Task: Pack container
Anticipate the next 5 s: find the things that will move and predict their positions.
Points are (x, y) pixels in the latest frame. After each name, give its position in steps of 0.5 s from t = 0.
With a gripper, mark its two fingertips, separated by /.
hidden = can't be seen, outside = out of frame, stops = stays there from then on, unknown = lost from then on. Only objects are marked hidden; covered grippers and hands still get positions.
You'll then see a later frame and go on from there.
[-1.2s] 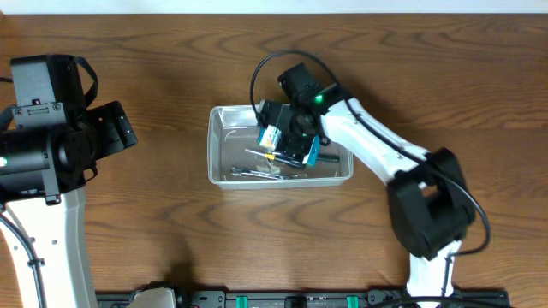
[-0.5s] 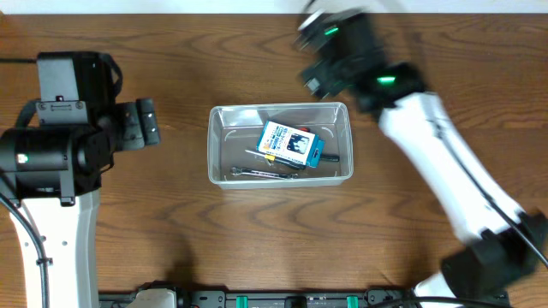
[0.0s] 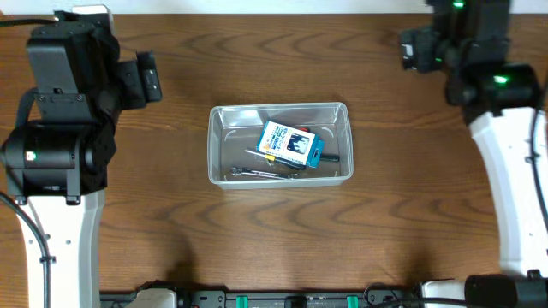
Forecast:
robot's left gripper: (80, 64)/(144, 61) (74, 152)/(142, 146) (92, 213)/(152, 208) (93, 215)/(152, 210) (93, 214)/(153, 210) (93, 215)/(153, 210) (93, 215)/(153, 210) (93, 215)/(153, 210) (93, 215)/(153, 210) (123, 171)/(176, 167) (139, 173)/(186, 168)
robot's right gripper: (416, 37)/(472, 27) (441, 133)/(502, 132) (443, 222)/(504, 225) (443, 222)/(504, 225) (437, 220)/(498, 221) (403, 174)/(458, 165) (388, 179)/(435, 170) stops

